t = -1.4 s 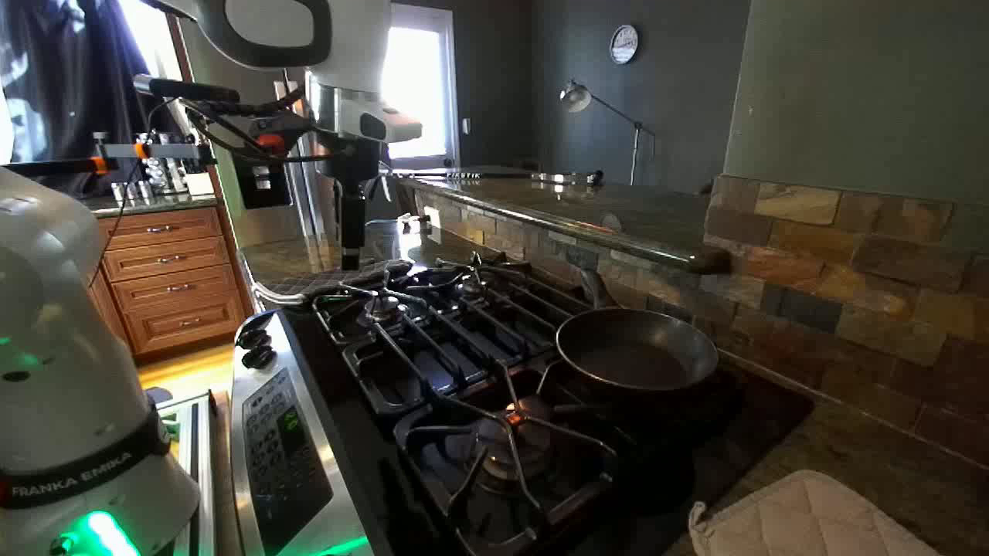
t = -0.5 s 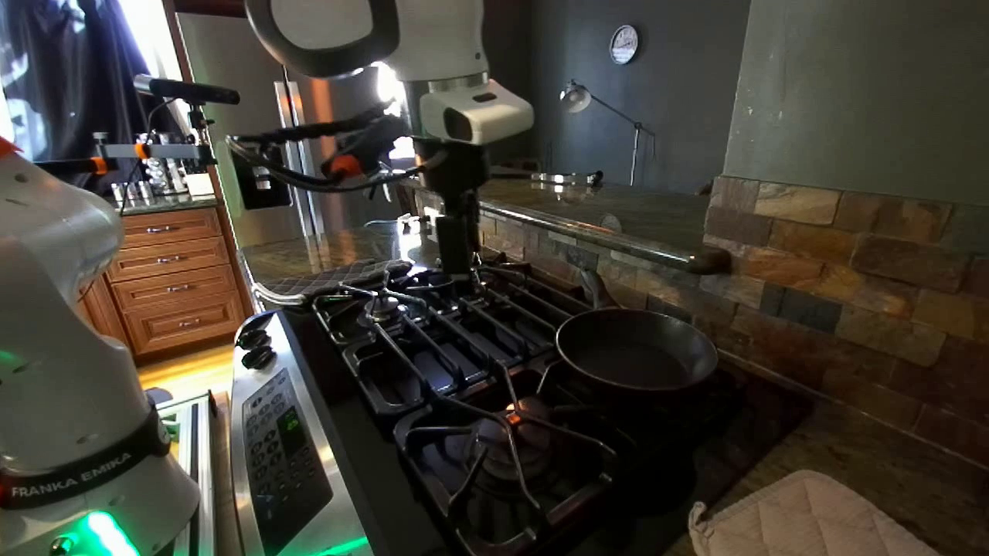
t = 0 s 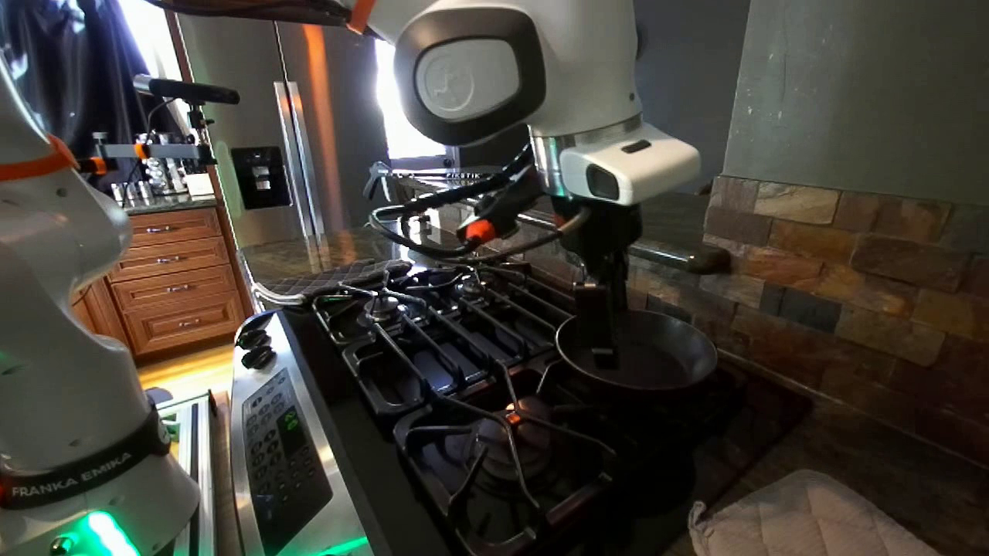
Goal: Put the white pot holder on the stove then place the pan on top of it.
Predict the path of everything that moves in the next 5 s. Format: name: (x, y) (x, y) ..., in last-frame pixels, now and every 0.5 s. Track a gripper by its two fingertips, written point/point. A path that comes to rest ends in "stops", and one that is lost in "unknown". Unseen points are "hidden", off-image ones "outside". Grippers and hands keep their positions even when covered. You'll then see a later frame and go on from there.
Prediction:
white quilted pot holder: (819, 541) (819, 541) (819, 541) (819, 541) (819, 541) (819, 541) (820, 541) (828, 540) (845, 522) (853, 478) (811, 398)
gripper: (609, 366)/(617, 314) (621, 369)/(628, 317) (681, 411)/(681, 350) (770, 513)/(749, 430) outside/(781, 516) outside/(822, 526) outside/(828, 539) outside outside/(854, 552) (827, 476)/(827, 476) (781, 391)/(781, 391)

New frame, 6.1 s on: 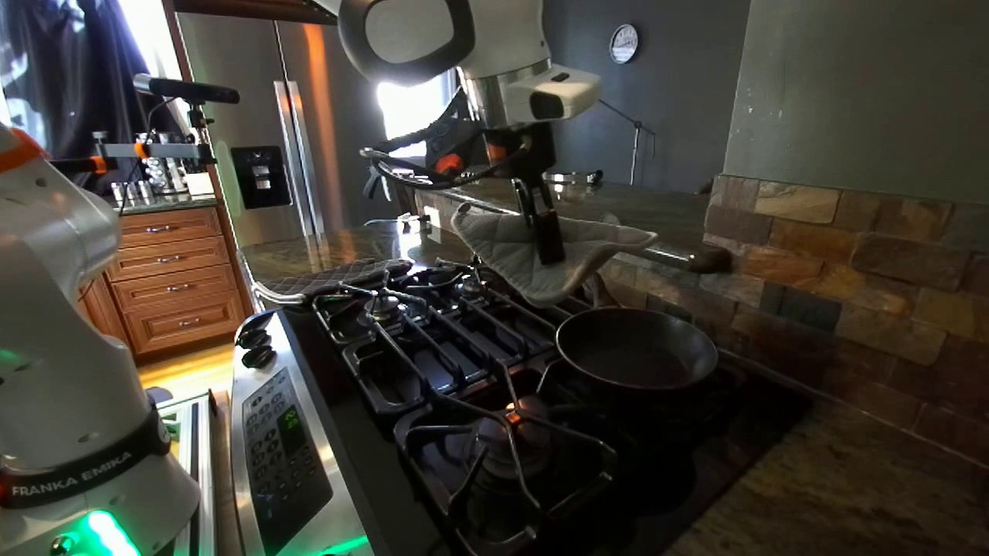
white quilted pot holder: (544, 252) (487, 248) (460, 250) (458, 249) (464, 265) (469, 290) stops
gripper: (546, 262)/(546, 262) (486, 254)/(486, 254) (462, 260)/(462, 260) (459, 258)/(459, 258) (467, 265)/(462, 259) (478, 273)/(461, 253) (482, 275)/(462, 250) (494, 308)/(469, 281) (487, 326)/(460, 296) (489, 330)/(464, 298) (483, 334)/(461, 302)

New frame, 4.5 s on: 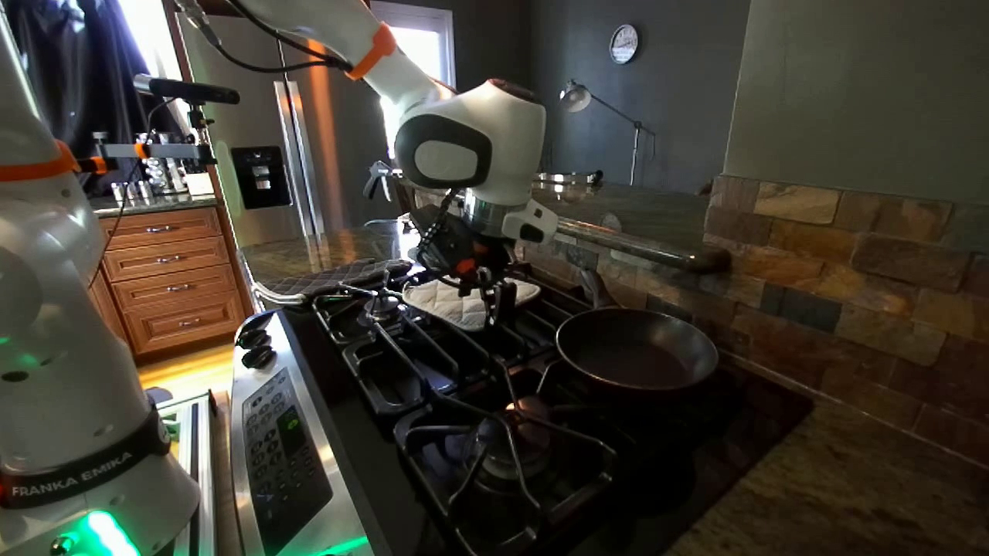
white quilted pot holder: (471, 297) (471, 296) (470, 295) (472, 295) (485, 299) (491, 304) (496, 309) stops
gripper: (489, 330)/(465, 298) (483, 335)/(461, 303) (476, 333)/(467, 319) (481, 324)/(480, 321) (491, 330)/(489, 327) (489, 331)/(487, 328) (490, 336)/(489, 333) (496, 343)/(490, 328) (556, 339)/(546, 300) (604, 372)/(602, 324) (620, 408)/(617, 358)

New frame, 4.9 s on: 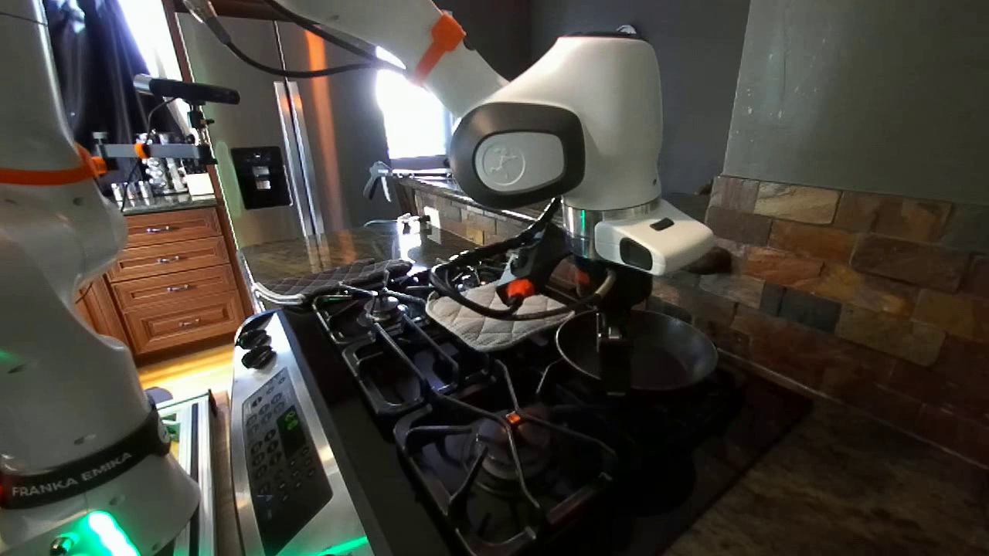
dark frying pan: (634, 349) (634, 349) (634, 350) (635, 350) (641, 350) (651, 347) (648, 339) (631, 326) (618, 322) (604, 319) (596, 315)
gripper: (617, 404)/(616, 354) (629, 423)/(628, 375) (630, 431)/(632, 394) (636, 421)/(638, 400) (637, 408)/(639, 397) (642, 396)/(644, 388) (640, 385)/(641, 378) (612, 356)/(613, 351) (582, 342)/(585, 338) (553, 334)/(556, 331) (544, 322)/(548, 319)

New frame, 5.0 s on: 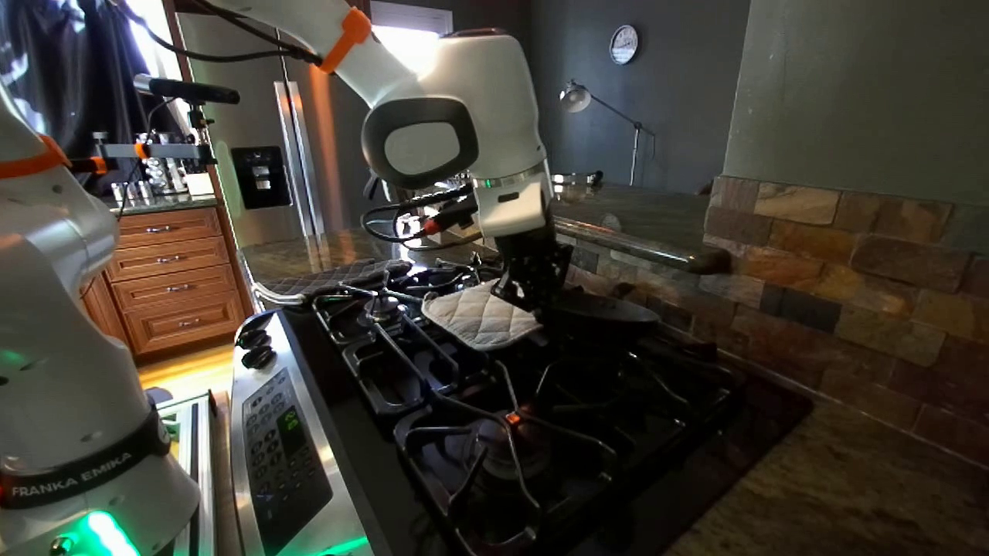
dark frying pan: (596, 315) (583, 310) (581, 306) (569, 298) (553, 296) (542, 285) (531, 280) (520, 281) (512, 284) (505, 286) (498, 297)
gripper: (544, 322)/(548, 319) (526, 316)/(530, 313) (520, 308)/(524, 305) (512, 298)/(517, 295) (493, 295)/(498, 293) (487, 282)/(492, 279) (476, 279)/(480, 276) (463, 278)/(467, 276) (454, 284)/(458, 281) (451, 287)/(456, 284) (439, 290)/(466, 274)

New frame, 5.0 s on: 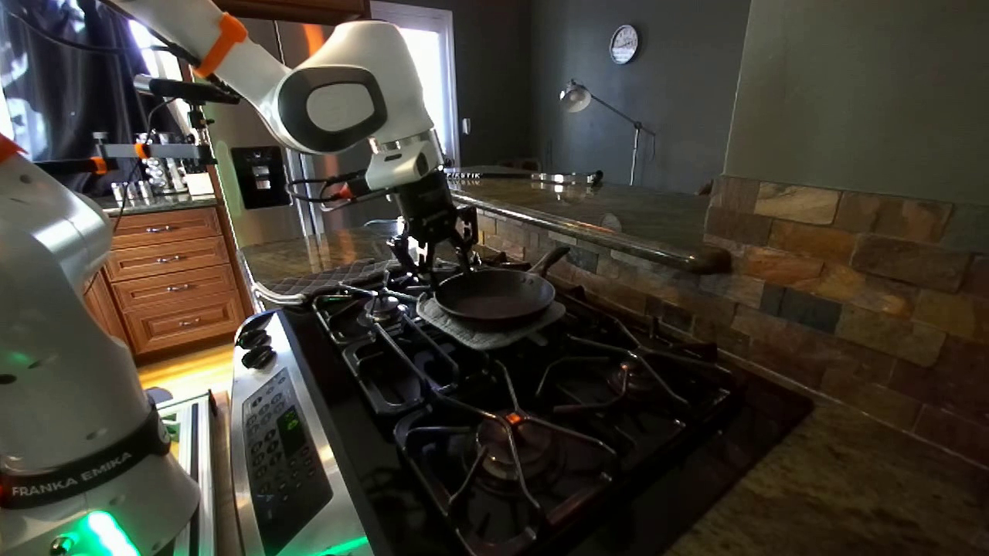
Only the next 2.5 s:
gripper: (439, 290)/(466, 274) (434, 283)/(477, 256) (459, 265)/(489, 237) (497, 254)/(499, 225) (522, 251)/(496, 228) (523, 252)/(492, 230)

